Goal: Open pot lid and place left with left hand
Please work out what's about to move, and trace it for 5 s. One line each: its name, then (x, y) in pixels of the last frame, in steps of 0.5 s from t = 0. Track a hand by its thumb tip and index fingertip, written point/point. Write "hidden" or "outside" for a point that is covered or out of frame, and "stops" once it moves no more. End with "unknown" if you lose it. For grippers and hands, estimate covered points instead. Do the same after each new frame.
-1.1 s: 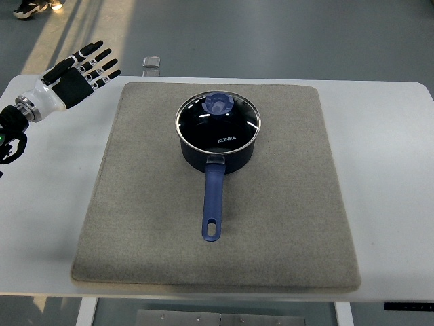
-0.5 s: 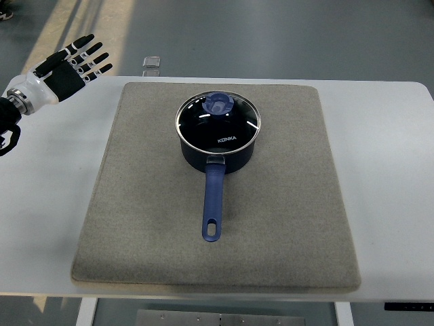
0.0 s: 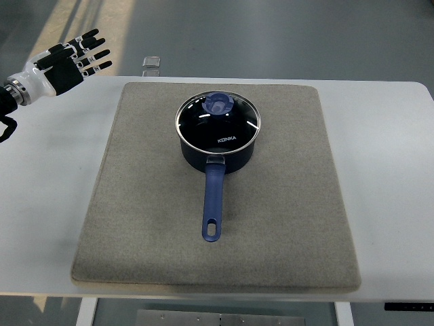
glass lid with blue knob: (218, 122) (218, 122) (218, 122) (218, 122) (218, 122) (217, 122) (215, 122) (210, 123) (211, 122) (209, 117) (188, 102)
black and white robot hand: (95, 40)/(98, 31) (106, 38)/(106, 11) (137, 45)/(148, 4) (165, 74)/(190, 32) (180, 100)/(214, 64) (187, 111)/(225, 83) (193, 119)/(231, 97) (196, 121)/(229, 100) (199, 119)/(228, 100) (199, 116)/(227, 97) (178, 100)/(206, 80)

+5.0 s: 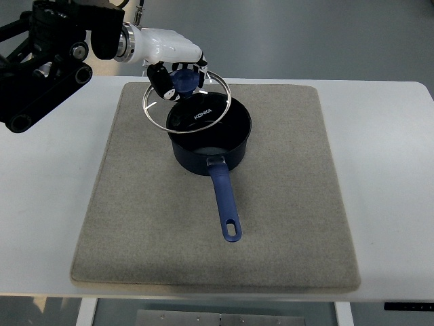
glass lid with blue knob: (186, 101) (144, 100) (138, 110) (132, 120) (127, 128) (129, 127) stops
black and white robot hand: (176, 98)/(204, 78) (139, 99)/(159, 79) (133, 110)/(153, 89) (127, 121)/(147, 99) (125, 124)/(142, 101) (134, 100)/(140, 70) (144, 75)/(139, 40) (136, 63)/(133, 33) (115, 59)/(122, 43) (111, 57)/(120, 45) (110, 53)/(119, 41)

